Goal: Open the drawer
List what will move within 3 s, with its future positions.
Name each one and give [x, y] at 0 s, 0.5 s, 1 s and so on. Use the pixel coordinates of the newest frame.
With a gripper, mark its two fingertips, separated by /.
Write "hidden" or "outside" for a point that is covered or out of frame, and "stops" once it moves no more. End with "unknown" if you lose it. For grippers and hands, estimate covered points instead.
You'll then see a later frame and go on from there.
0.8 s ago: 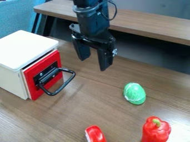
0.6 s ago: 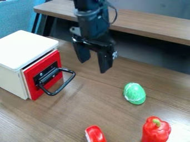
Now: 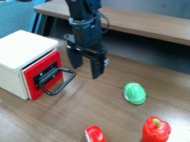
red-fronted drawer with black handle: [31, 67] [31, 67] [31, 67] [31, 67] [31, 67] [34, 68] [44, 74]
black robot gripper: [77, 67]/[97, 77] [62, 73]/[80, 82] [58, 78]/[75, 88] [56, 82]/[73, 91] [55, 88]/[72, 97] [61, 96]/[78, 105] [76, 105]/[93, 115]

